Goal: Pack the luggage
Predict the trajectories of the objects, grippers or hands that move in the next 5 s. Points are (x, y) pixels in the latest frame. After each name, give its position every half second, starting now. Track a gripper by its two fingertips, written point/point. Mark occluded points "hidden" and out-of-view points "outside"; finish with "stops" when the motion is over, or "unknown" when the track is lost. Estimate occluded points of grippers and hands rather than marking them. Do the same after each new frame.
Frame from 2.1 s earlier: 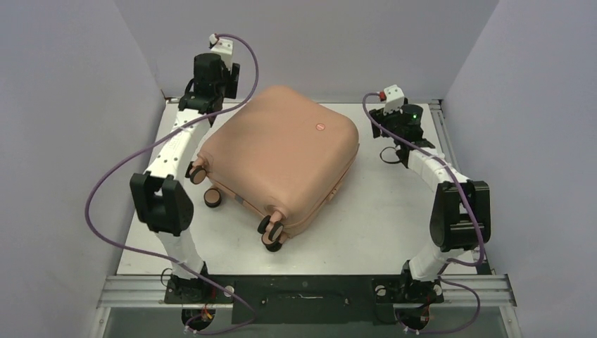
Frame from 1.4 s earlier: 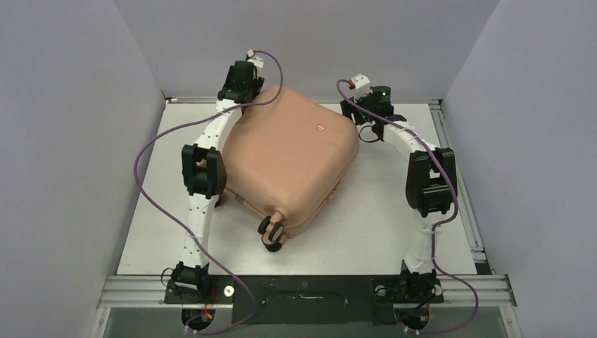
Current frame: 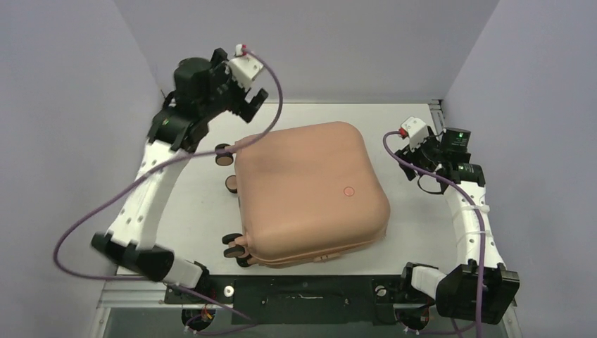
pink hard-shell suitcase: (307, 193) (307, 193) (307, 193) (308, 190) (311, 178) (315, 162) (315, 160) (316, 157) stops
robot's left gripper: (237, 73)/(263, 99) (261, 196)/(260, 230) (242, 219)/(243, 253) (239, 219)/(244, 240) (248, 204)/(256, 223) (235, 175)/(249, 191) stops
robot's right gripper: (401, 164)/(417, 150) (399, 161)/(418, 151) (397, 160)/(416, 151) (405, 188)/(417, 170) (410, 216)/(414, 190) (391, 206)/(399, 183) (376, 205)/(387, 188) (375, 205)/(378, 199) (381, 197)/(382, 195) (390, 189)/(391, 188) (401, 165)/(403, 164)

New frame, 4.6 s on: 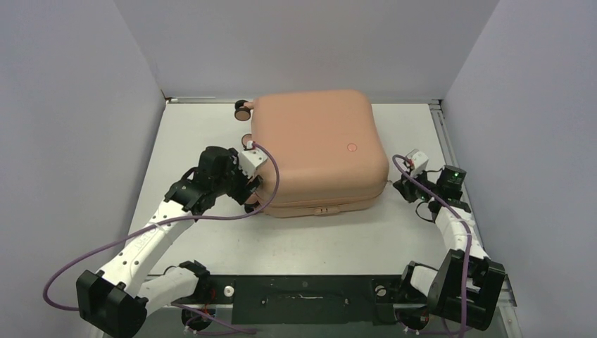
pink hard-shell suitcase: (317, 154) (317, 154) (316, 153) (314, 151) (312, 149) (312, 149) (312, 149) (311, 148) stops
robot's left gripper: (237, 172)/(252, 188) (234, 173)/(248, 189) (234, 174)/(247, 189) (231, 171)/(244, 186) (209, 170)/(210, 171) (207, 159)/(222, 174) (234, 165)/(245, 183) (236, 167)/(246, 185) (241, 170)/(250, 191) (242, 155)/(252, 184) (243, 154)/(250, 179)
robot's right gripper: (394, 183)/(396, 182) (398, 164)/(406, 160) (401, 198)/(406, 183) (393, 191)/(397, 179) (392, 197)/(402, 179) (381, 196)/(389, 177) (372, 198)/(375, 184) (377, 186)/(378, 184) (379, 174)/(380, 173) stops

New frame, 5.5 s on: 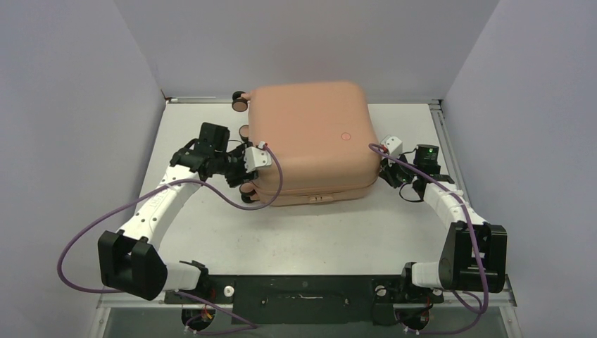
pink hard-shell suitcase: (311, 144) (311, 143) (305, 140) (295, 144) (289, 142) (287, 141) (287, 141) (287, 141) (287, 141) (284, 145) (282, 149)
robot's left gripper: (250, 164)/(252, 178) (250, 165)/(252, 180) (251, 168)/(252, 183) (230, 164)/(232, 179) (212, 149)/(217, 165) (196, 138)/(213, 162) (226, 87)/(248, 113) (235, 100)/(256, 122) (236, 101)/(258, 123) (241, 106)/(261, 128) (248, 108)/(272, 127)
robot's right gripper: (379, 174)/(380, 172) (382, 168)/(383, 167) (378, 151)/(379, 150) (367, 164)/(368, 162) (354, 175)/(355, 173) (366, 166)/(380, 149) (366, 133)/(382, 129) (354, 137)/(367, 136) (349, 147)/(354, 146) (346, 163)/(353, 161) (356, 181)/(367, 167)

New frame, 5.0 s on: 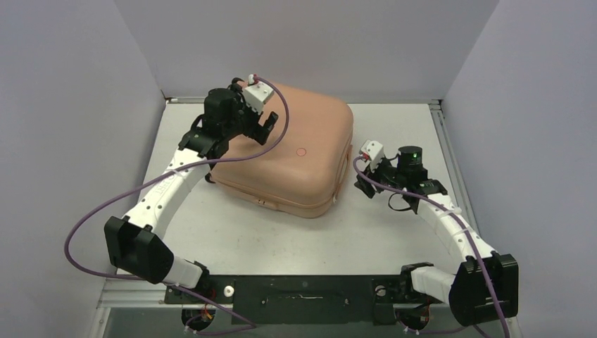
robot's right gripper: (355, 183)/(365, 169) (335, 203)/(339, 189) (329, 201)/(335, 187) (339, 189)/(346, 177) (336, 203)/(339, 192) (331, 200)/(335, 188) (328, 203)/(333, 189) (333, 195)/(340, 183) (335, 188)/(336, 186) (334, 200)/(338, 186) (327, 201)/(333, 184)

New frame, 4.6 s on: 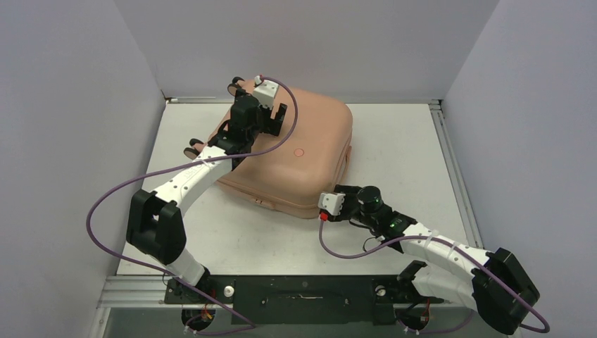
robot's left gripper: (250, 106)/(277, 116) (250, 107)/(277, 117) (249, 108)/(277, 118) (250, 108)/(278, 117) (248, 109)/(276, 117) (247, 109)/(276, 117) (245, 110)/(273, 117) (244, 110)/(272, 117) (243, 110)/(272, 117) (251, 114)/(279, 123) (267, 118)/(293, 131)
robot's right gripper: (333, 202)/(337, 187) (327, 201)/(333, 184) (333, 195)/(337, 189) (337, 184)/(339, 180) (340, 188)/(355, 163) (337, 208)/(351, 185) (328, 204)/(341, 180) (335, 193)/(336, 190) (339, 189)/(341, 186) (346, 183)/(348, 180) (347, 180)/(349, 178)

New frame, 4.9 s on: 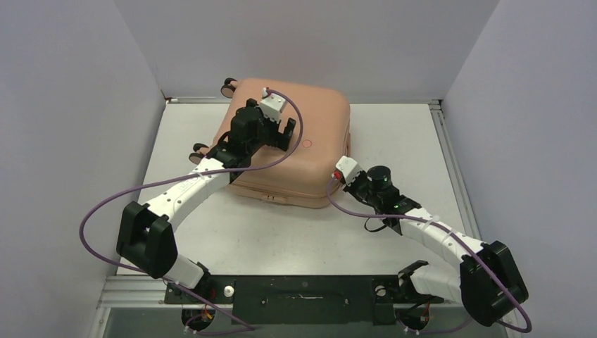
pink hard-shell suitcase: (282, 143) (283, 142) (283, 141) (283, 140) (283, 140) (283, 140) (284, 140) (284, 137) (282, 140) (265, 147) (237, 163)
robot's left gripper: (267, 118)/(292, 131) (278, 122)/(298, 134) (297, 130)/(301, 134) (302, 134)/(303, 134) (303, 134)/(304, 135) (305, 134)/(306, 135) (307, 134)/(308, 136) (304, 128)/(312, 138) (294, 123)/(306, 139) (293, 126)/(305, 141) (268, 110)/(288, 123)
robot's right gripper: (347, 179)/(348, 178) (349, 173)/(350, 172) (351, 165)/(353, 164) (353, 156)/(355, 155) (352, 146)/(354, 146) (352, 131)/(354, 131) (349, 117)/(351, 117) (345, 118)/(346, 117) (345, 130)/(346, 129) (332, 147)/(334, 146) (308, 184)/(309, 183)

